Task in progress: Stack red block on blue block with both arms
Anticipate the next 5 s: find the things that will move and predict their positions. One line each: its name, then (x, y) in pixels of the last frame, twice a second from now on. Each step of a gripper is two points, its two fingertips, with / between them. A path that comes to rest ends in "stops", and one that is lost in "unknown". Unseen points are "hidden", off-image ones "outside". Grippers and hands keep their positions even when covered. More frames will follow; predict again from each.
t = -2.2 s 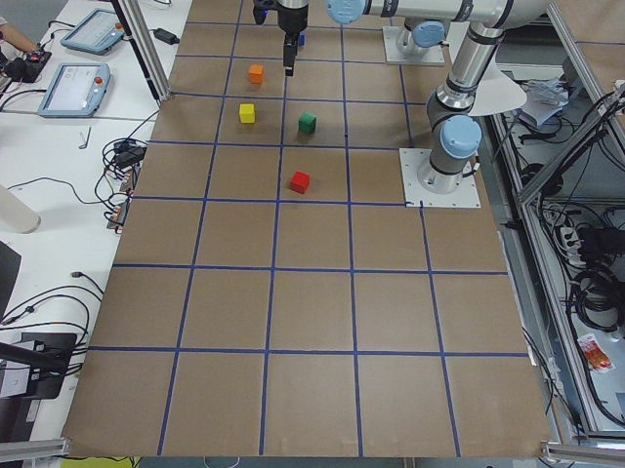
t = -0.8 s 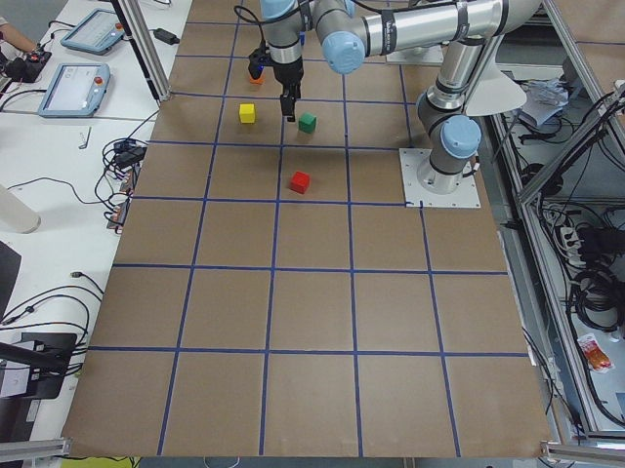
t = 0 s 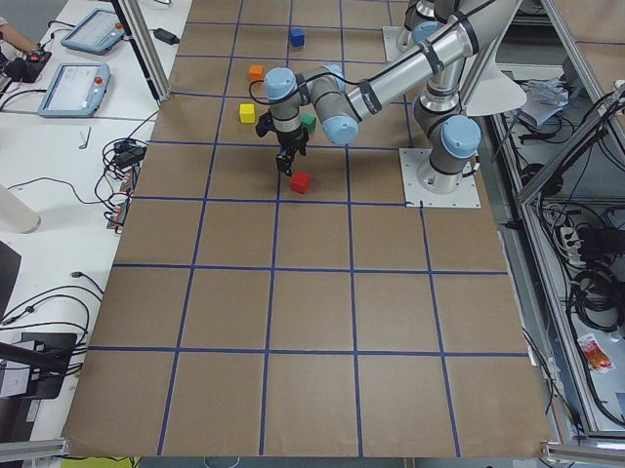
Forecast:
red block: (300, 182) (300, 182) (297, 179) (292, 174) (289, 142) (287, 111) (285, 88) (283, 90) stops
right gripper: (286, 175)/(298, 159) (290, 184)/(304, 171) (290, 184)/(303, 173) (286, 178)/(297, 169) (285, 147)/(293, 138) (284, 116)/(289, 106) (282, 93)/(284, 83) (276, 90)/(277, 80) (271, 88)/(271, 77) (269, 84)/(268, 74) (279, 79)/(278, 68)

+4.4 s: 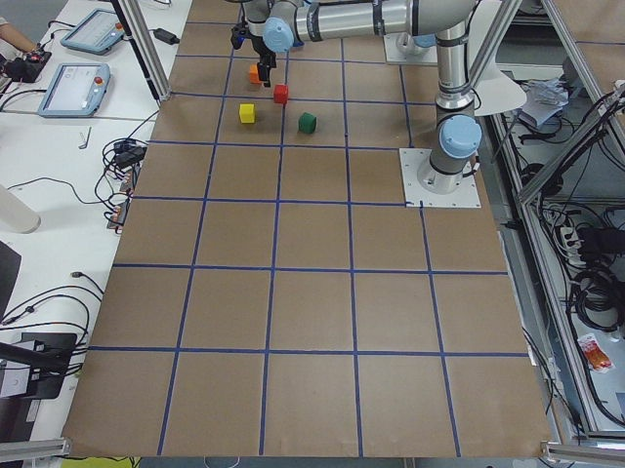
red block: (281, 94) (281, 94) (281, 94) (281, 94) (281, 94) (281, 94) (281, 94) (281, 94) (281, 94) (277, 72) (273, 46)
right gripper: (267, 86)/(266, 75) (276, 80)/(275, 69) (286, 74)/(285, 64) (294, 70)/(293, 60) (295, 71)/(295, 61) stops
left gripper: outside outside outside (278, 50)/(277, 41) (277, 63)/(276, 54) (277, 77)/(276, 67) (277, 89)/(276, 78) (278, 95)/(279, 85) (279, 97)/(280, 89) (275, 76)/(276, 68) (270, 49)/(272, 41)

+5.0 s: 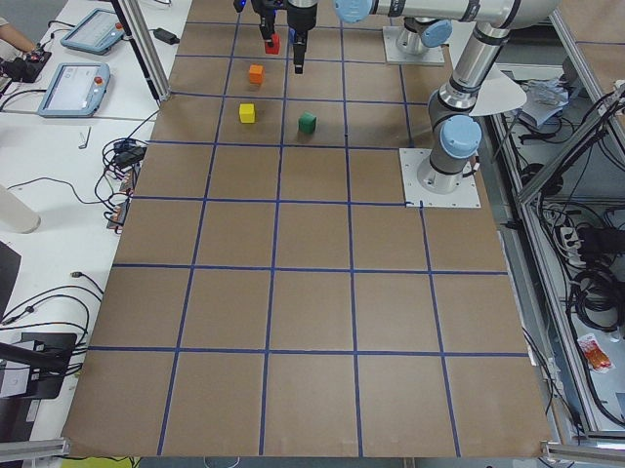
red block: (272, 44) (280, 22) (286, 11) (290, 18) (294, 24) stops
left gripper: (270, 47)/(271, 39) (278, 26)/(280, 18) (285, 15)/(287, 7) (289, 21)/(291, 14) (293, 28)/(295, 20) stops

